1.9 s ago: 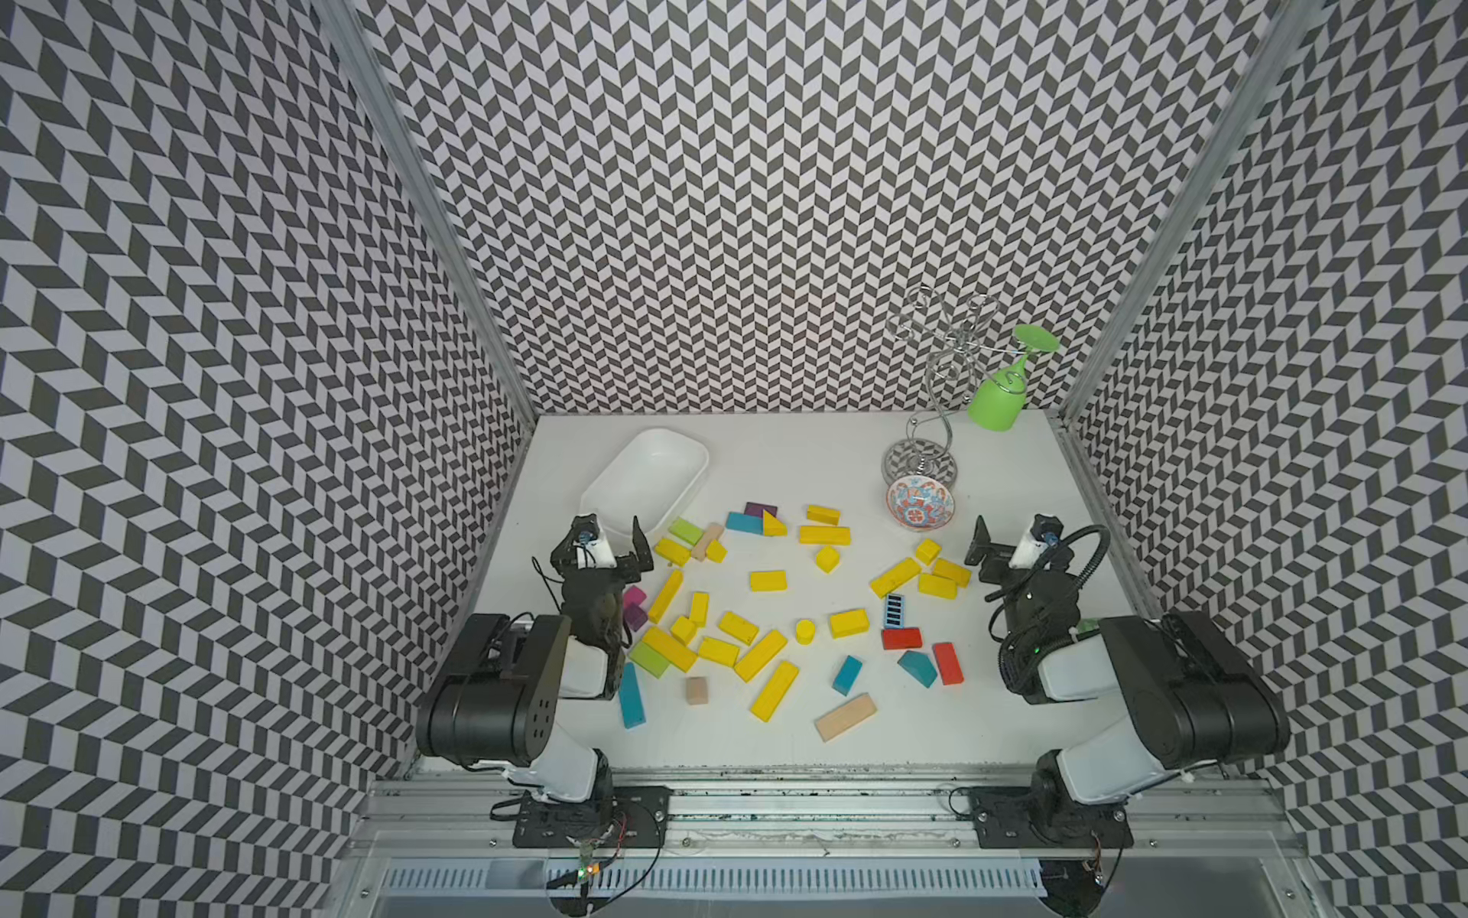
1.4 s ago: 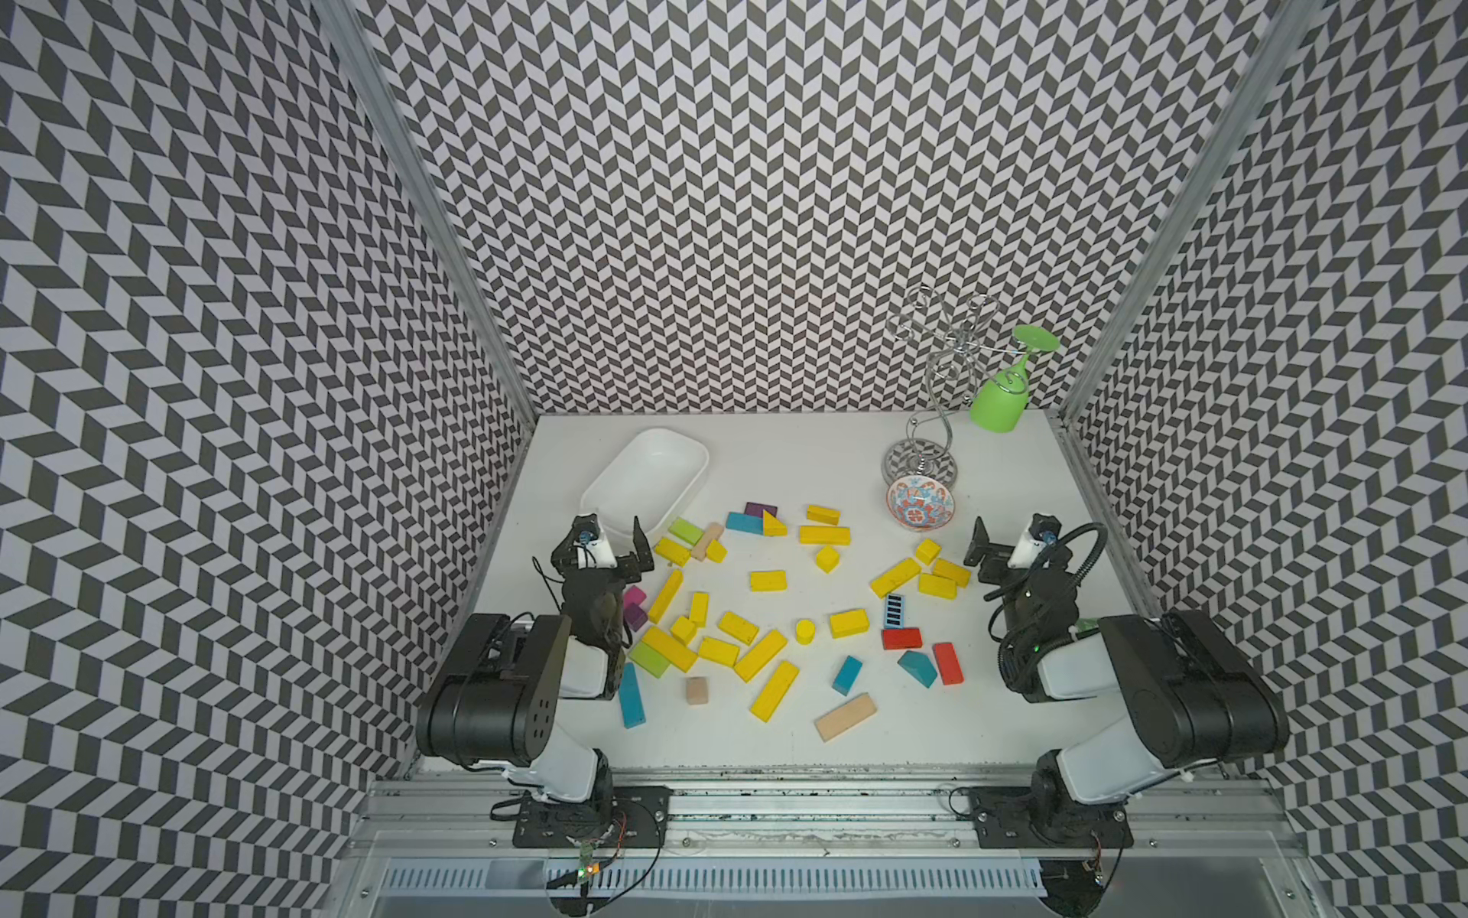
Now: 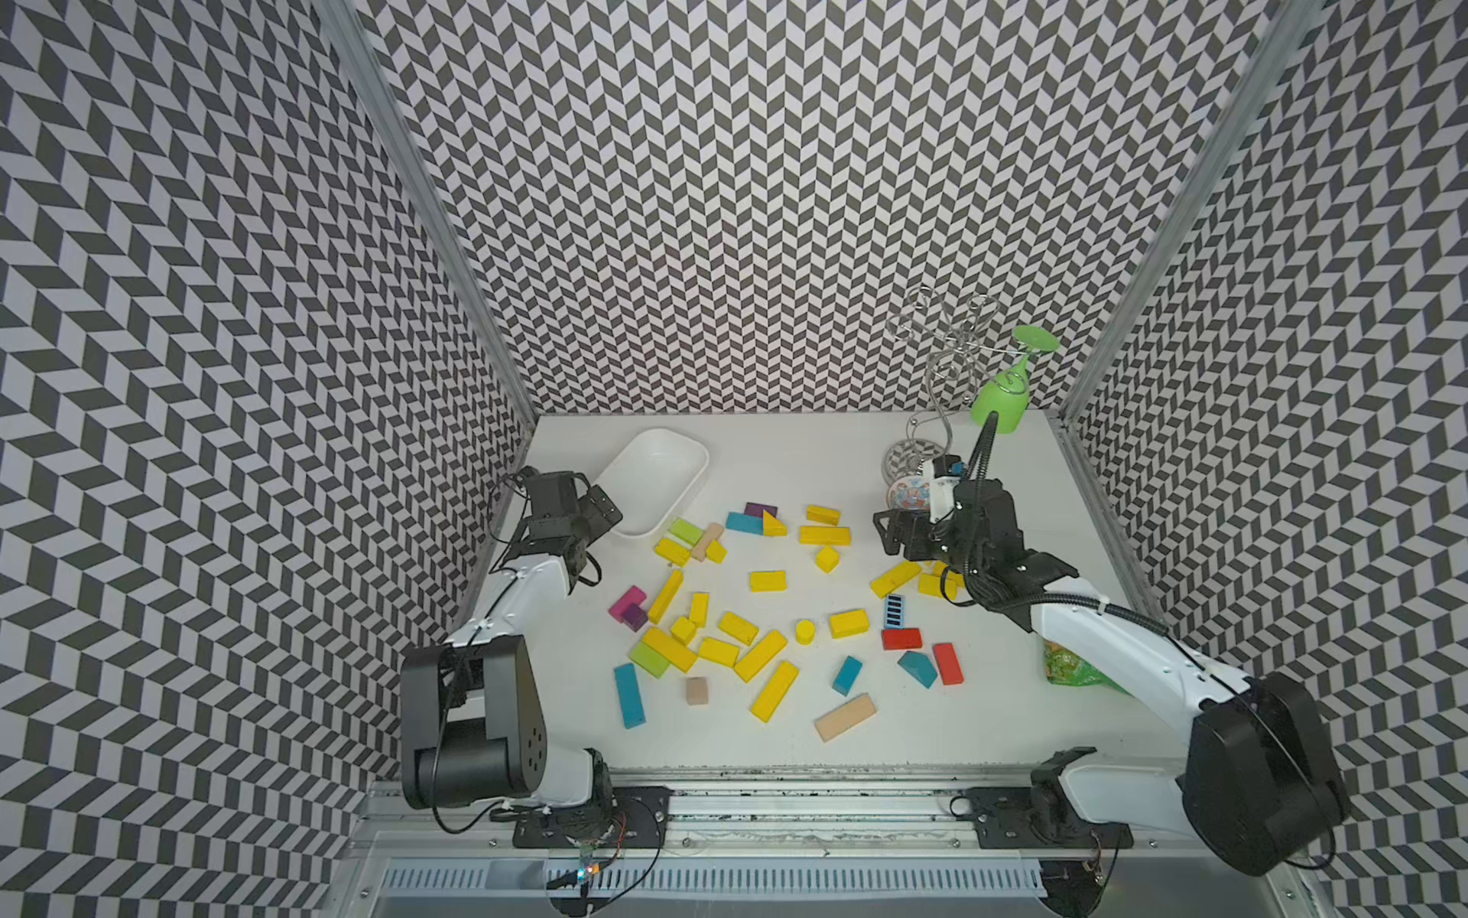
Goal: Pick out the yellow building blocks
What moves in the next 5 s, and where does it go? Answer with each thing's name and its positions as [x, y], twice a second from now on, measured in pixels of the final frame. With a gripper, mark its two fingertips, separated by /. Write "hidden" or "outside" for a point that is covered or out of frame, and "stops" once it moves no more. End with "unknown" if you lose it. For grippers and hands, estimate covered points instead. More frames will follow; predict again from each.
white plastic tray: [645, 482] [663, 484] [681, 486] stops
lime green block: [684, 532] [694, 538] [705, 544] [714, 551] stops
natural wood block: [707, 539] [716, 546] [726, 553] [735, 561] stops
small yellow wedge block: [716, 551] [725, 557] [735, 564] [744, 570] stops
left gripper: [599, 487]/[622, 516] [613, 489]/[631, 518] [627, 492]/[641, 520] [638, 493]/[650, 521] [634, 486]/[646, 512] [631, 508]/[645, 535] [629, 520]/[644, 547] [627, 527]/[643, 553] stops
right gripper: [874, 516]/[885, 553] [860, 520]/[872, 557] [845, 524]/[859, 561] [803, 529]/[822, 561] [769, 530]/[788, 558] [762, 526]/[780, 554] [748, 515]/[766, 543] [732, 501]/[748, 531] [733, 499]/[749, 527] [748, 505]/[762, 529] [758, 509]/[772, 530]

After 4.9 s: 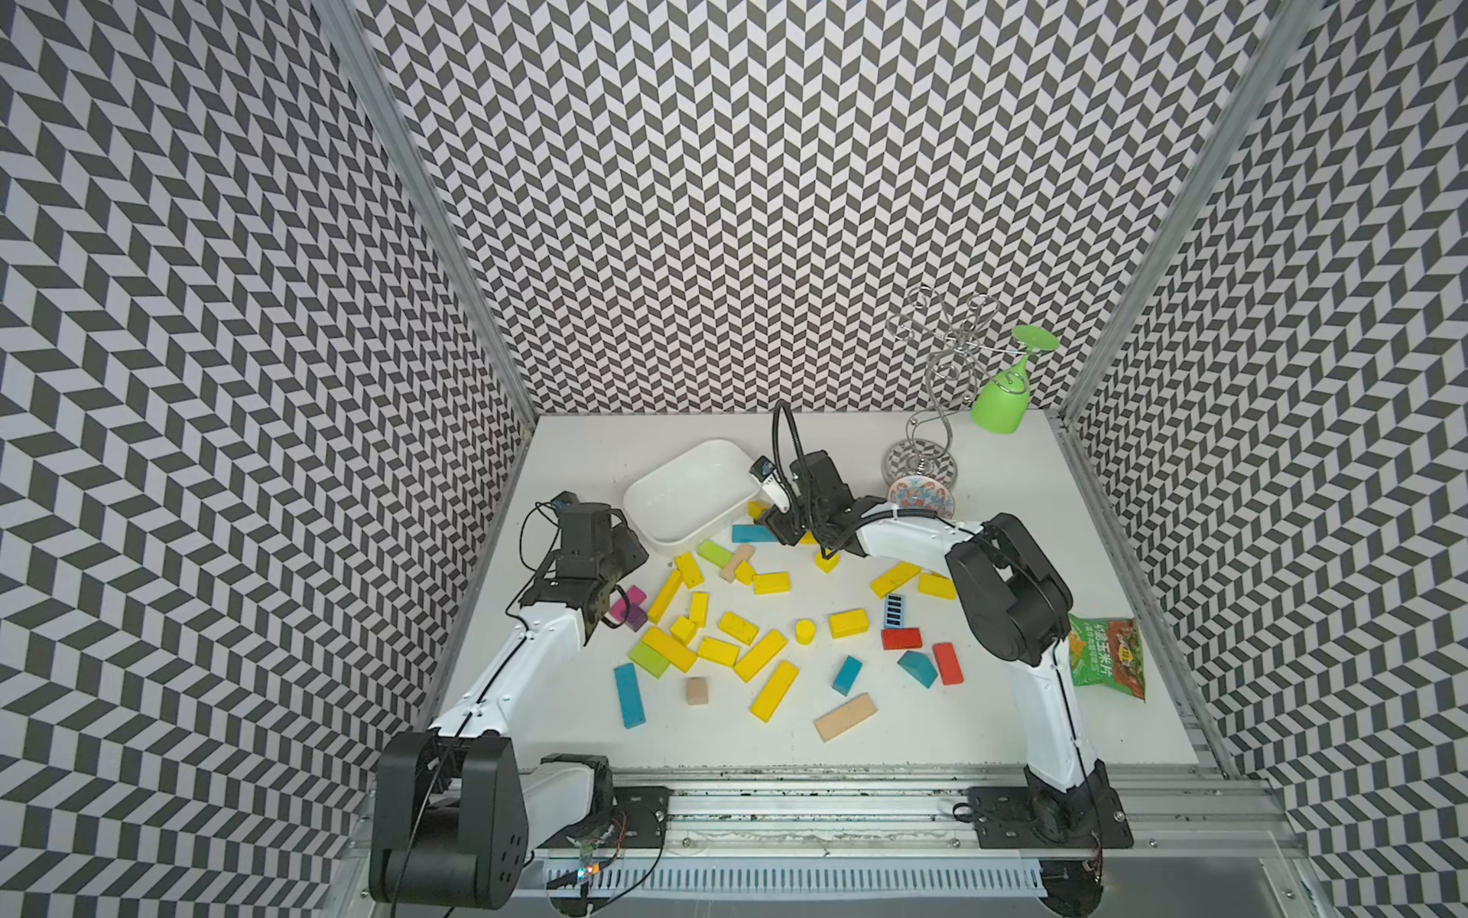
white plastic tray: [690, 491] [688, 488] [686, 487] [686, 487] [686, 487] [693, 487] [702, 487] [712, 489] [723, 490] stops
yellow triangular block: [759, 509] [758, 508] [757, 507] [750, 464] [722, 472] [712, 497] [710, 513] [718, 515] [727, 517] stops
left gripper: [631, 532]/[647, 558] [631, 532]/[647, 558] [631, 532]/[647, 558] [631, 532]/[647, 558] [631, 532]/[647, 558] [639, 511]/[655, 538] [650, 497]/[664, 525] [663, 494]/[672, 523] [676, 491]/[681, 522] [704, 511]/[708, 544] [756, 565]/[763, 600]
right gripper: [759, 509]/[773, 530] [753, 507]/[767, 527] [750, 505]/[764, 526] [737, 471]/[760, 487] [709, 481]/[731, 495] [722, 483]/[745, 506] [745, 495]/[769, 524] [780, 521]/[805, 555] [814, 547]/[841, 585] [844, 565]/[870, 607] [868, 570]/[888, 616]

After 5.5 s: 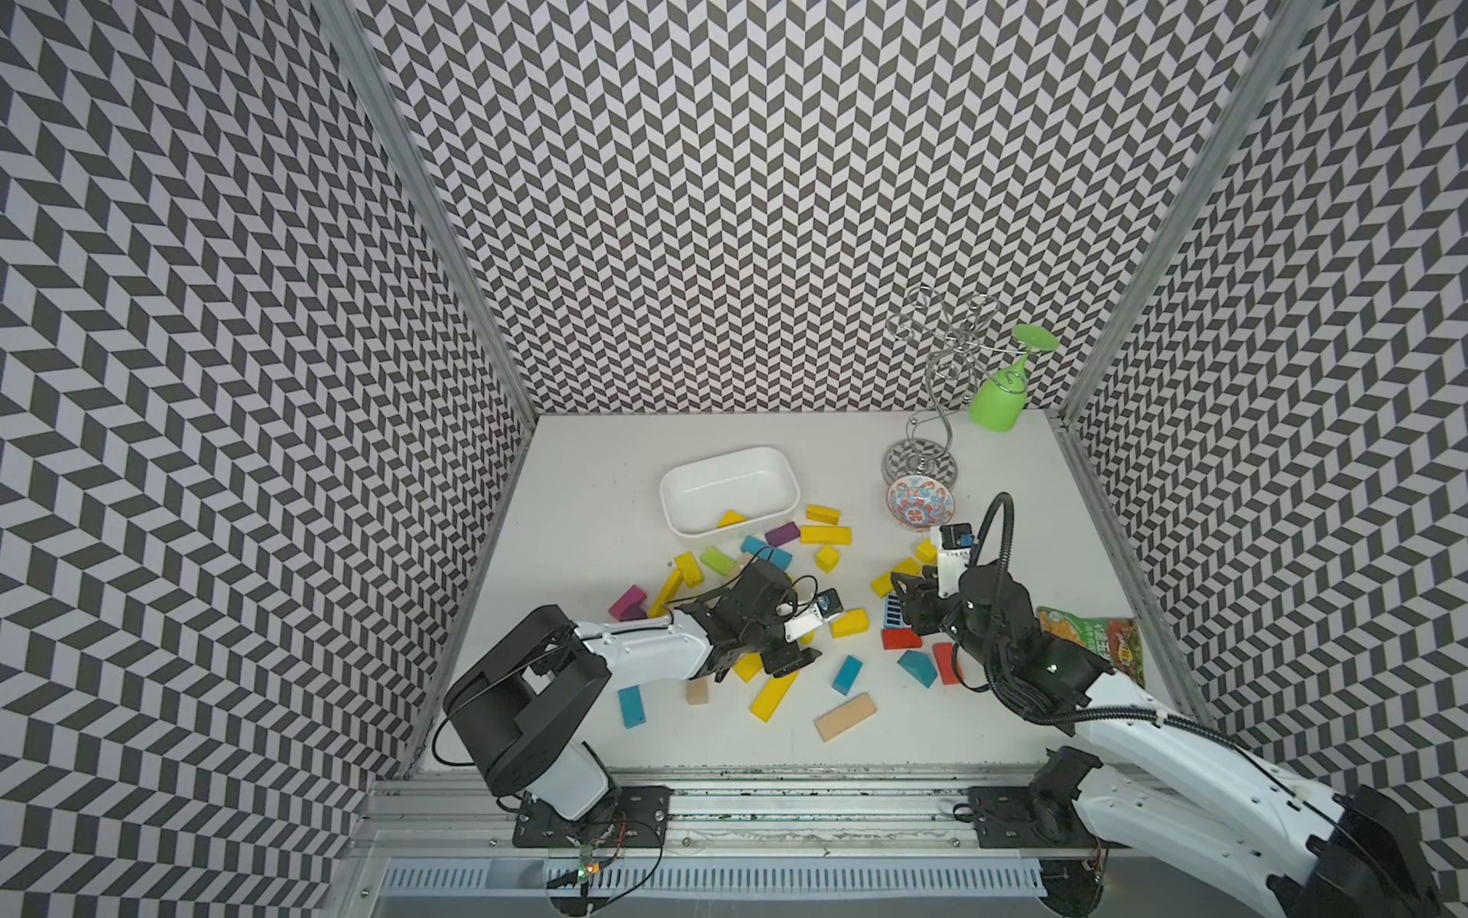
small yellow block: [805, 633] hidden hidden hidden hidden hidden hidden [729, 507] stops
yellow cylinder block: [849, 622] [849, 622] [849, 622] [849, 622] [849, 622] [849, 622] [849, 622] [849, 622] [849, 622] [847, 619] [829, 575]
left gripper: [807, 620]/[819, 656] [809, 622]/[818, 646] [806, 617]/[814, 640] [767, 525]/[769, 552] [739, 478]/[741, 503] [740, 485]/[745, 510] [733, 476]/[737, 506] [718, 490]/[719, 524] [703, 515]/[703, 555] [692, 514]/[695, 559] [679, 521]/[687, 563]
right gripper: [892, 576]/[906, 624] [892, 576]/[906, 624] [891, 573]/[906, 621] [869, 562]/[885, 609] [842, 551]/[861, 596] [833, 550]/[853, 593] [834, 562]/[857, 601] [837, 583]/[866, 614] [845, 599]/[861, 629] [847, 605]/[849, 633] [831, 566]/[829, 591]

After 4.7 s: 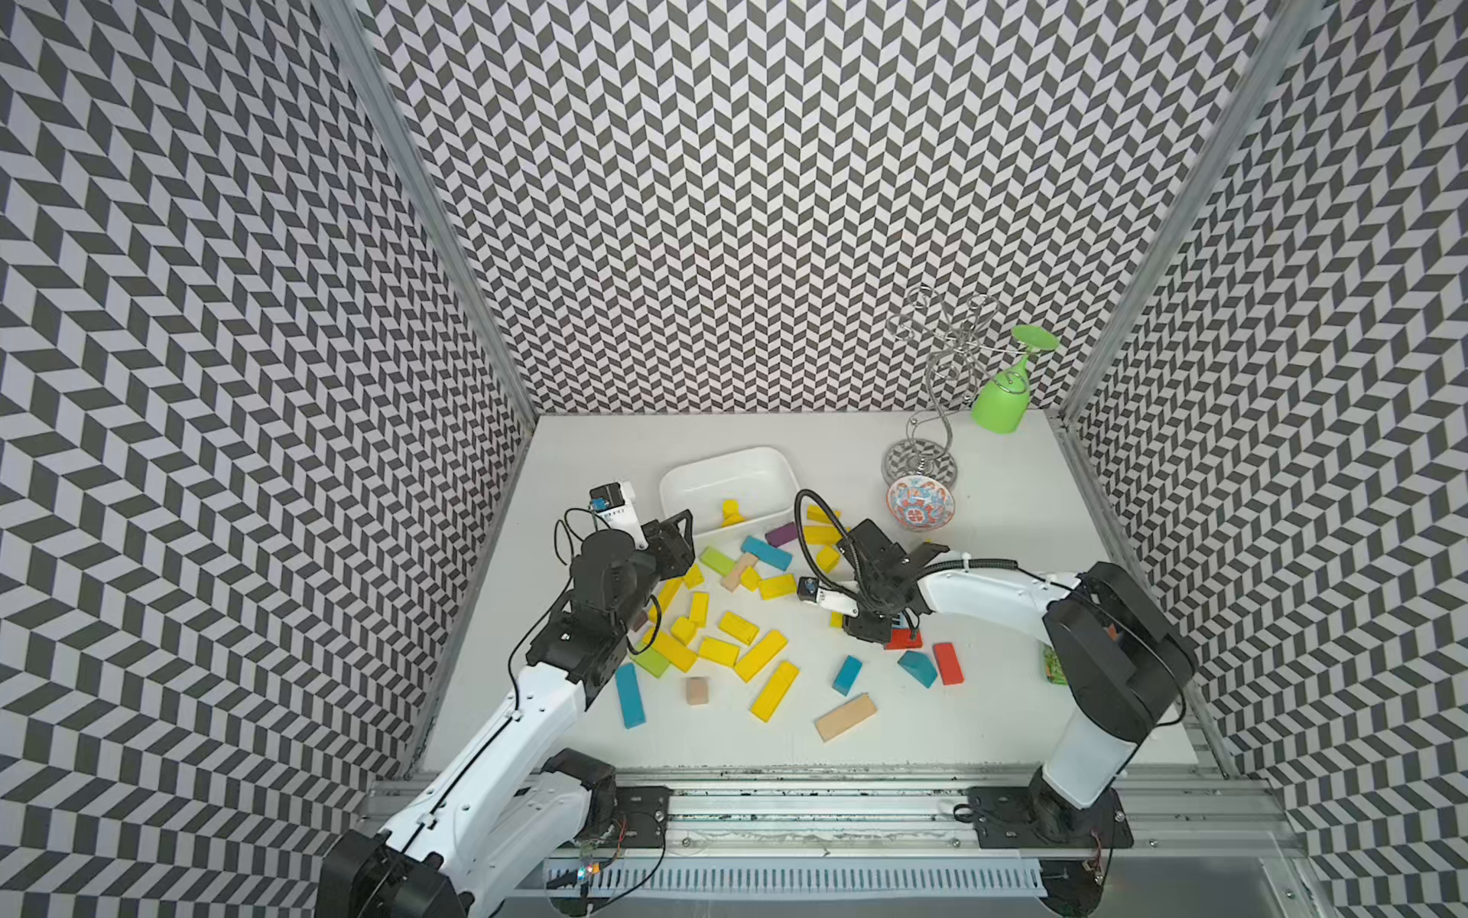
yellow cylinder block: [846, 617] [817, 546] [773, 459] [755, 480] hidden [741, 503] stops
long yellow block: [665, 594] [665, 594] [665, 594] [665, 594] [665, 594] [665, 594] [665, 594] hidden hidden [681, 509] [693, 505]
left gripper: [688, 512]/[693, 558] [672, 528]/[684, 567] [674, 528]/[686, 562] [665, 532]/[677, 565] [667, 539]/[678, 573] [673, 542]/[688, 571] [661, 582]/[688, 591] [665, 587]/[686, 596] [669, 571]/[685, 577] [679, 498]/[695, 503] [692, 497]/[710, 502]
right gripper: [846, 606]/[846, 631] [821, 539]/[817, 565] [764, 466]/[778, 484] [748, 484]/[757, 503] [736, 489]/[745, 514] [744, 491]/[758, 524] [804, 538]/[821, 575] [809, 544]/[832, 582] [810, 545]/[833, 584] [812, 551]/[835, 590] [826, 548]/[846, 586]

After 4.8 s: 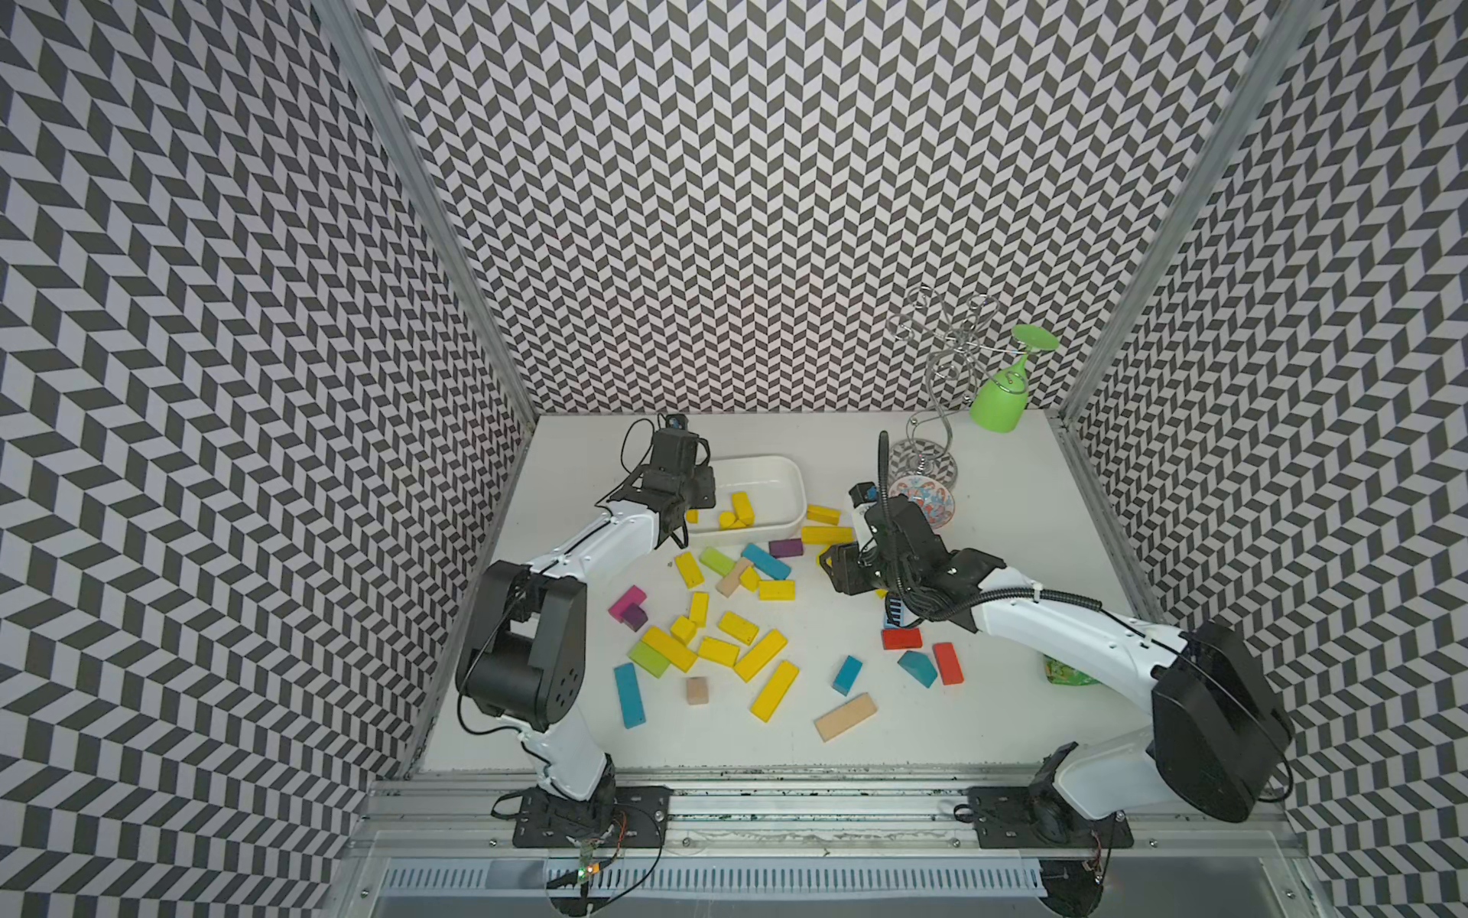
left gripper: [690, 493]/[709, 498] [694, 503]/[713, 508] [691, 505]/[717, 509] [678, 503]/[703, 508] [667, 538]/[693, 541] [663, 555]/[690, 558] stops
right gripper: [819, 553]/[840, 592] [838, 540]/[857, 577] [846, 539]/[864, 576] [835, 556]/[852, 591] [823, 555]/[839, 588] [818, 552]/[832, 581] [817, 552]/[830, 576] [798, 530]/[811, 552] [768, 492]/[779, 515] [757, 493]/[768, 516] [754, 488]/[768, 516]

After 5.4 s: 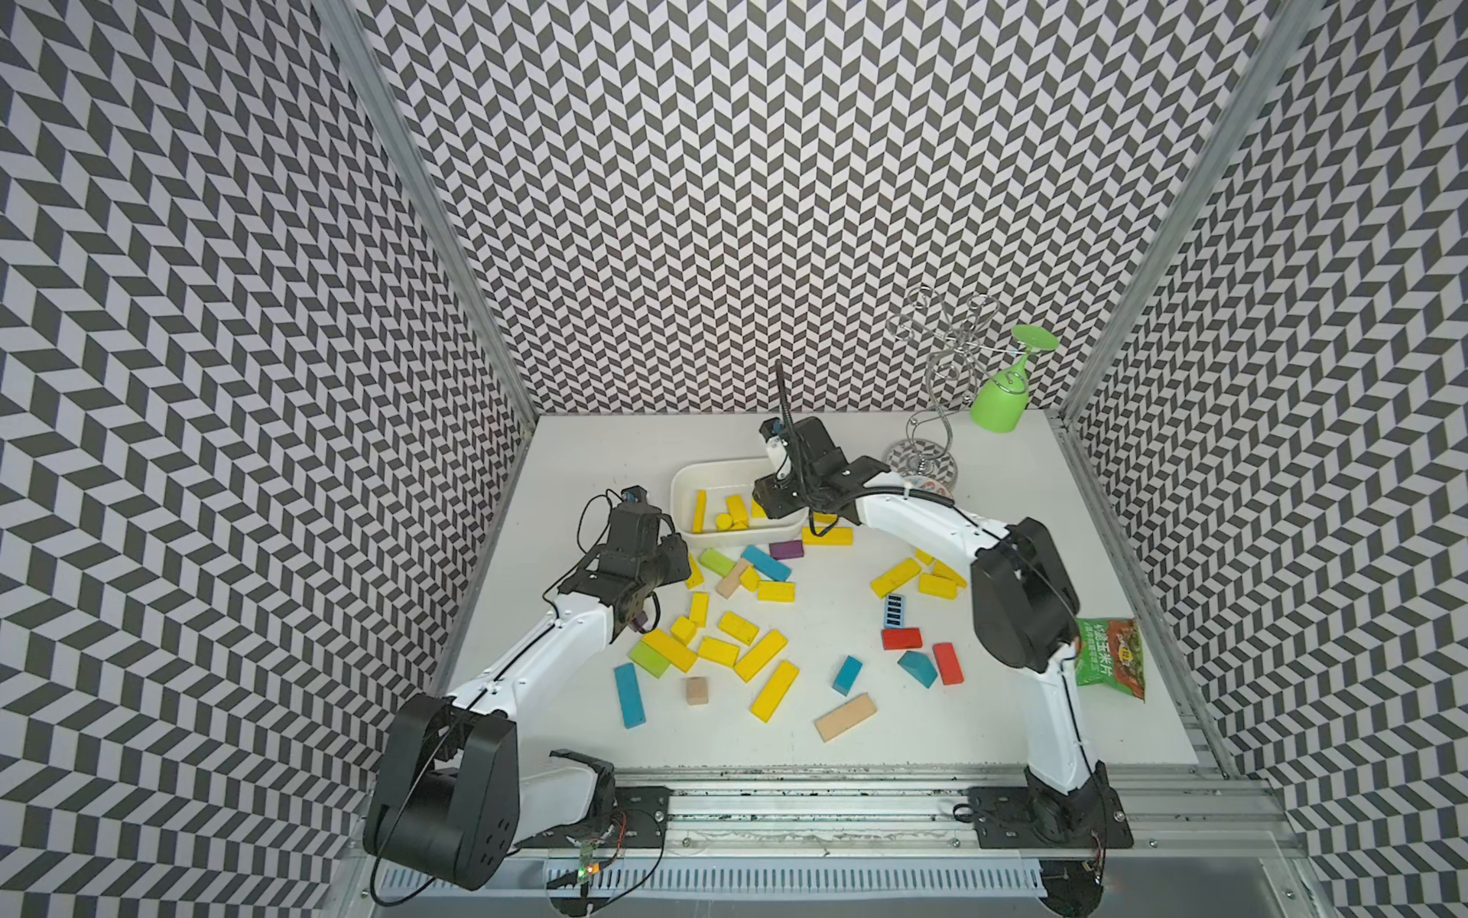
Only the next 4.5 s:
left gripper: [663, 569]/[690, 571] [680, 599]/[708, 600] [677, 597]/[707, 594] [684, 588]/[713, 583] [684, 581]/[709, 576] [684, 581]/[705, 578] [675, 576]/[696, 576] [687, 543]/[707, 543] [706, 519]/[727, 519] [718, 519]/[739, 519]
right gripper: [752, 484]/[768, 516] [796, 539]/[815, 574] [814, 546]/[835, 583] stops

